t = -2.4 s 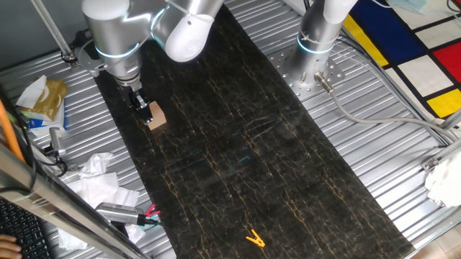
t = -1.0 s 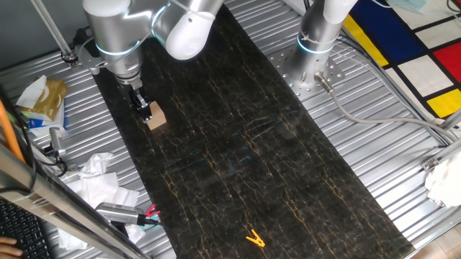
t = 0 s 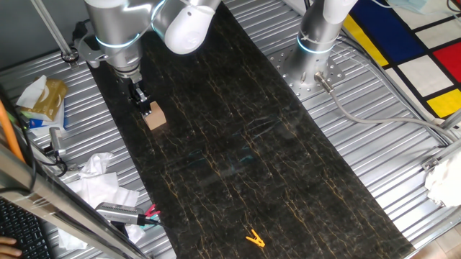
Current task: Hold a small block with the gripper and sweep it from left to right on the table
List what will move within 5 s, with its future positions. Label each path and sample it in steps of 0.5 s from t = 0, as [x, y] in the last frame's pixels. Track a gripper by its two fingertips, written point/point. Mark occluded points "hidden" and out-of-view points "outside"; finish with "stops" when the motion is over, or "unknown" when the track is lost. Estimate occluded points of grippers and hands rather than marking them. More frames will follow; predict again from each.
gripper: [144, 115]/[134, 104] [146, 116]/[132, 101] [146, 116]/[133, 101] [147, 117]/[134, 102] [148, 118]/[135, 103] [149, 118]/[136, 103] [150, 118]/[137, 103] [152, 119]/[139, 104] stops

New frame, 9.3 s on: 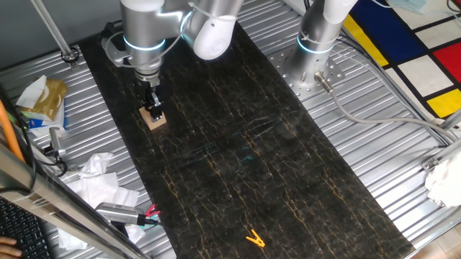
gripper: [154, 121]/[145, 109] [154, 120]/[146, 109] [154, 120]/[146, 109] [154, 120]/[146, 109] [154, 121]/[146, 109] [153, 122]/[146, 110] [154, 123]/[146, 112] [155, 124]/[147, 113] [155, 126]/[148, 114] [155, 128]/[148, 116] [156, 131]/[150, 119]

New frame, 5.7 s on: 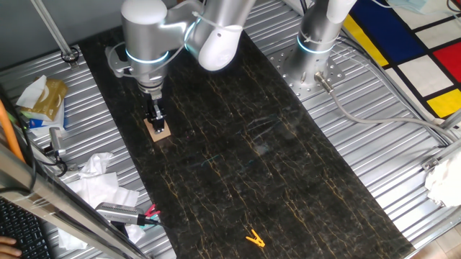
small wooden block: [157, 127] [158, 128] [158, 130] [159, 131] [160, 133] [162, 135] [164, 138] [165, 139] [166, 141] stops
gripper: [157, 132]/[151, 120] [158, 133]/[151, 121] [158, 135]/[152, 123] [159, 137]/[153, 124] [161, 139]/[155, 126] [162, 140]/[156, 127] [164, 143]/[158, 130] [165, 144]/[159, 132] [166, 146]/[160, 133] stops

